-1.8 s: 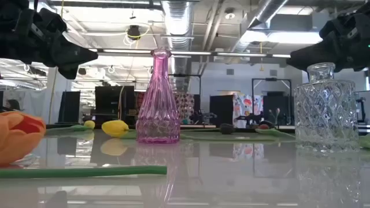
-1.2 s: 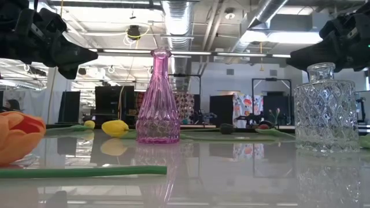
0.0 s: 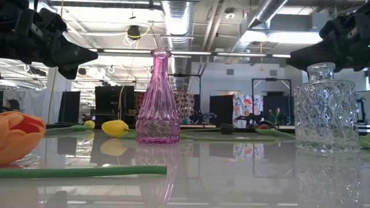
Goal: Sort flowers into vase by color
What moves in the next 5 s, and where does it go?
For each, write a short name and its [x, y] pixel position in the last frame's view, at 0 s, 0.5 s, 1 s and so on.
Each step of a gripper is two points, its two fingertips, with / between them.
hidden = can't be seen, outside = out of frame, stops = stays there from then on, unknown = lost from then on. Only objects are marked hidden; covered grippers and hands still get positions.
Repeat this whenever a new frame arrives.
tulip with green stem and leaves: [364, 141] [364, 141] [364, 141] [364, 141] [364, 141] [364, 141] [364, 141] [364, 142] [364, 128] hidden hidden
robot's left gripper: [96, 57]/[96, 57] [96, 57]/[96, 57] [99, 57]/[99, 57] [104, 34]/[104, 34] [119, 52]/[118, 47] [120, 64]/[119, 59] [117, 71]/[113, 65] [115, 72]/[110, 66] [115, 72]/[111, 66] [116, 74]/[113, 67] [116, 74]/[114, 68]
robot's right gripper: [290, 56]/[286, 63] [290, 56]/[286, 63] [289, 46]/[285, 54] [275, 44]/[274, 50] [260, 59]/[264, 65] [306, 75]/[316, 78] [355, 101]/outside [340, 135]/[363, 135] [344, 137]/[348, 137] [276, 59]/[277, 59] outside

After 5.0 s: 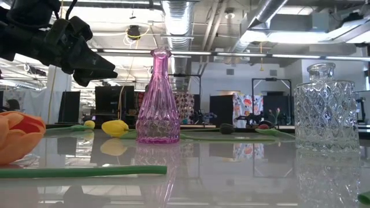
tulip with green stem and leaves: hidden [168, 17] [167, 25] [163, 40] [158, 43] [154, 39] stops
black tulip: [203, 130] [203, 130] [203, 130] [203, 130] [203, 130] [203, 130] [203, 130] [203, 130] [203, 130] [202, 126] [198, 108]
robot's left gripper: [116, 74]/[114, 68] [116, 75]/[113, 69] [115, 76]/[112, 70] [115, 76]/[112, 70] [115, 77]/[112, 71] [116, 77]/[113, 71] [135, 91]/[135, 90] [137, 119]/[136, 121] [136, 132]/[135, 133] [129, 135]/[129, 135] [149, 96]/[149, 96]
robot's right gripper: outside outside outside outside outside outside [234, 17]/[232, 30] [237, 37]/[235, 46] [238, 39]/[235, 46] [238, 38]/[234, 45] [225, 58]/[226, 63]

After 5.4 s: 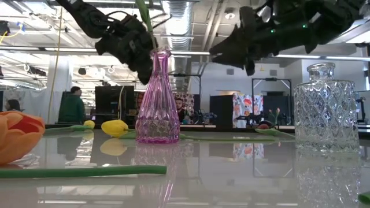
black tulip: [199, 75] [197, 56] [197, 48] [192, 39] [184, 21] [177, 16] [171, 22] [172, 26] [173, 29] [173, 35] [173, 41]
robot's left gripper: [164, 74]/[164, 74] [175, 59]/[175, 59] [177, 58]/[177, 58] [171, 68]/[170, 66] [139, 99]/[137, 96] [128, 101]/[127, 99] [129, 88]/[128, 86] [127, 90]/[126, 88] stops
robot's right gripper: [209, 52]/[211, 61] [208, 37]/[211, 46] [209, 36]/[212, 42] [204, 23]/[204, 24] outside outside outside outside outside [186, 0]/[187, 15] outside/[207, 9]

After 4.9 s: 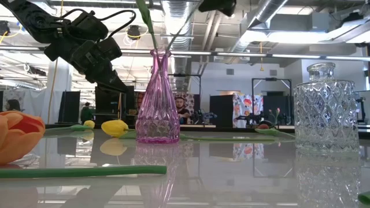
red tulip: [275, 132] [275, 132] [275, 132] [275, 132] [275, 132] [268, 131] [264, 95] [265, 36] hidden hidden hidden
robot's right gripper: outside/[201, 11] outside/[226, 7] [271, 62]/[268, 68] [269, 102]/[276, 103] [274, 129]/[287, 127] [281, 140]/[287, 139] [262, 101]/[262, 101] [252, 31]/[253, 31] outside outside outside

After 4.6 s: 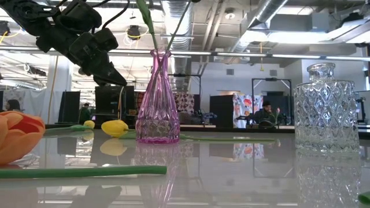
red tulip: hidden hidden hidden [161, 27] [163, 36] [161, 38] [157, 37] [153, 35] stops
robot's left gripper: [126, 83]/[125, 81] [125, 84]/[124, 82] [126, 83]/[125, 81] [125, 84]/[124, 83] [125, 85]/[124, 83] [125, 85]/[124, 83] [125, 85]/[124, 83] [122, 91]/[121, 90] [116, 82]/[116, 80] [47, 44]/[43, 37] outside
robot's right gripper: outside outside outside outside [154, 1]/[156, 2] outside/[163, 2] outside outside [276, 28]/[259, 59] outside/[267, 33] outside

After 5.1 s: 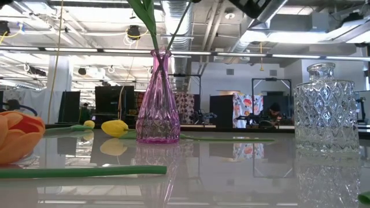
flower with long green stem: [82, 172] [82, 172] [82, 172] [82, 172] [82, 172] hidden hidden hidden [76, 21] [81, 26] [55, 24]
robot's right gripper: outside outside outside outside outside outside outside outside [169, 29]/[171, 49] [182, 48]/[182, 53] [219, 50]/[219, 51]

